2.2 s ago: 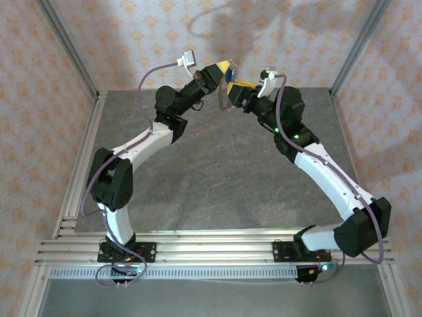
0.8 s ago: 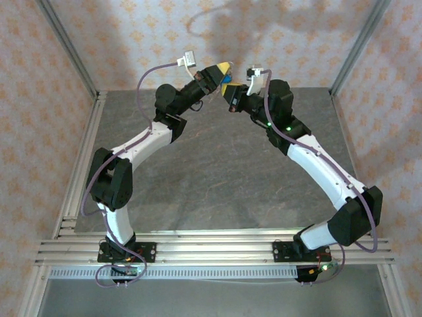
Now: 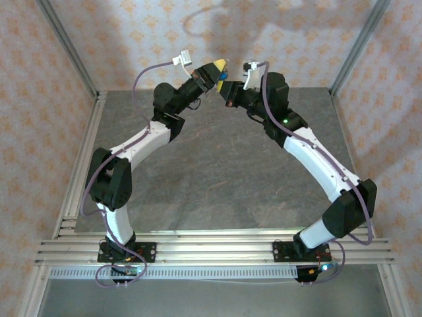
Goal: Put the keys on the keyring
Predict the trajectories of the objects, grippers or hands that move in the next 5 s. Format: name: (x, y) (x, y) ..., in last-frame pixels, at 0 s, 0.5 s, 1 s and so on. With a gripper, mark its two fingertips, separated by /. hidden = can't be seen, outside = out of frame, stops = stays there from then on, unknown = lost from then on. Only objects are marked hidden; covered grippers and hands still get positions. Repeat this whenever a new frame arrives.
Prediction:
metal key holder with rings: (213, 85) (216, 85) (223, 87) (243, 94) (242, 88) (240, 82) (241, 92) (241, 96) (239, 93) (242, 89) (231, 93)
key with blue tag: (224, 77) (225, 77) (229, 79) (239, 85) (239, 87) (239, 89) (241, 89) (241, 88) (240, 86) (242, 78) (240, 79)
robot's left gripper: (224, 62)/(224, 62) (224, 61)/(224, 61) (230, 65)/(230, 65) (235, 68)/(235, 68) (236, 69)/(236, 69) (237, 71)/(237, 71) (237, 71)/(237, 71) (237, 71)/(237, 71) (237, 68)/(237, 68) (236, 68)/(238, 67) (226, 55)/(229, 56)
robot's right gripper: (218, 84)/(218, 84) (217, 84)/(217, 84) (222, 89)/(228, 89) (250, 74)/(255, 76) (246, 64)/(248, 66) (241, 67)/(244, 69) (241, 73)/(243, 76) (242, 74)/(242, 75) (240, 70)/(240, 70) (243, 62)/(243, 62) (240, 63)/(240, 63)

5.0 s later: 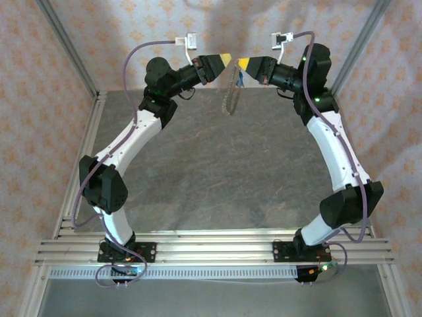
metal key holder with rings: (231, 93) (231, 87) (234, 89) (238, 91) (241, 95) (234, 85) (239, 93) (239, 95) (243, 92) stops
robot's left gripper: (226, 55)/(229, 56) (229, 59)/(232, 60) (232, 62)/(234, 62) (234, 65)/(236, 65) (235, 66)/(238, 66) (235, 65)/(237, 64) (235, 65)/(238, 64) (239, 68)/(241, 67) (240, 67)/(240, 67) stops
robot's right gripper: (240, 62)/(240, 62) (238, 68)/(238, 68) (238, 67)/(238, 67) (239, 69)/(239, 69) (241, 67)/(241, 67) (242, 66)/(242, 66) (242, 67)/(242, 67) (242, 67)/(242, 67) (243, 67)/(243, 67) (266, 63)/(268, 65) (259, 81)/(264, 83)

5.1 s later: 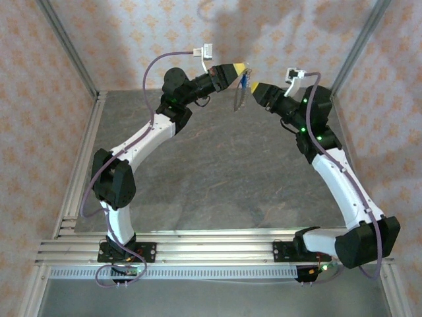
robot's right gripper: (254, 85)/(260, 86) (244, 90)/(252, 90) (244, 84)/(251, 84) (243, 81)/(248, 81) (244, 82)/(244, 82) (252, 87)/(252, 87) (257, 77)/(257, 77) (253, 79)/(257, 78) (253, 89)/(262, 87) (244, 88)/(252, 86) (245, 86)/(245, 86)

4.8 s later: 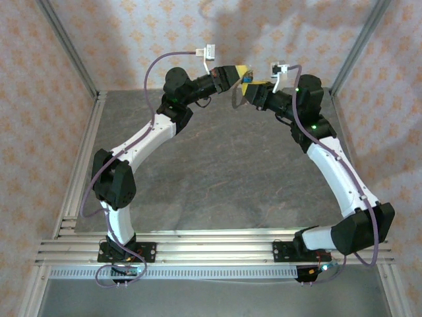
metal key holder with rings: (239, 91) (243, 94) (244, 96) (246, 99) (246, 100) (254, 104) (251, 102) (255, 102) (250, 104) (250, 106) (247, 107)
key with blue tag: (248, 79) (252, 81) (254, 82) (256, 84) (254, 86) (260, 82) (257, 82) (260, 81) (259, 80) (260, 81) (260, 84)
robot's left gripper: (245, 68)/(245, 68) (246, 70)/(246, 70) (248, 73)/(248, 73) (249, 76)/(249, 76) (248, 76)/(248, 76) (251, 79)/(251, 79) stops
robot's right gripper: (243, 86)/(247, 85) (250, 88)/(250, 88) (255, 86)/(255, 86) (258, 92)/(258, 91) (250, 94)/(250, 94) (260, 88)/(261, 88) (253, 89)/(253, 89) (262, 88)/(262, 88) (257, 86)/(257, 86) (261, 87)/(261, 87) (263, 88)/(263, 88)

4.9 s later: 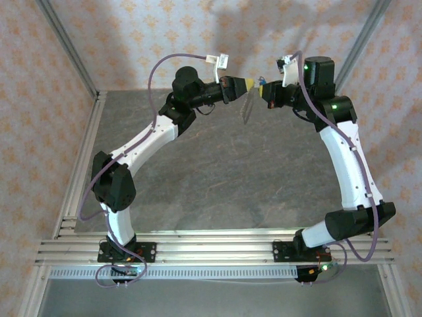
metal key holder with rings: (248, 106) (242, 111) (235, 116) (226, 125) (214, 138) (205, 149) stops
key with blue tag: (262, 82) (251, 91) (239, 99) (232, 117) (227, 140) (224, 160) (226, 165) stops
robot's left gripper: (251, 80)/(252, 81) (238, 83)/(246, 83) (210, 78)/(220, 76) (203, 81)/(213, 78) (203, 88)/(213, 84) (205, 89)/(215, 85) (206, 94)/(218, 91) (144, 108)/(168, 104) (114, 146)/(140, 139) (115, 154)/(138, 148) (126, 149)/(149, 146)
robot's right gripper: (262, 89)/(262, 89) (262, 93)/(262, 93) (245, 104)/(245, 104) (215, 108)/(215, 108) (222, 151)/(222, 151) (222, 160)/(222, 160) (229, 146)/(245, 148) (273, 118)/(296, 126) (299, 132)/(322, 143) (297, 145)/(318, 154) (289, 144)/(311, 151)

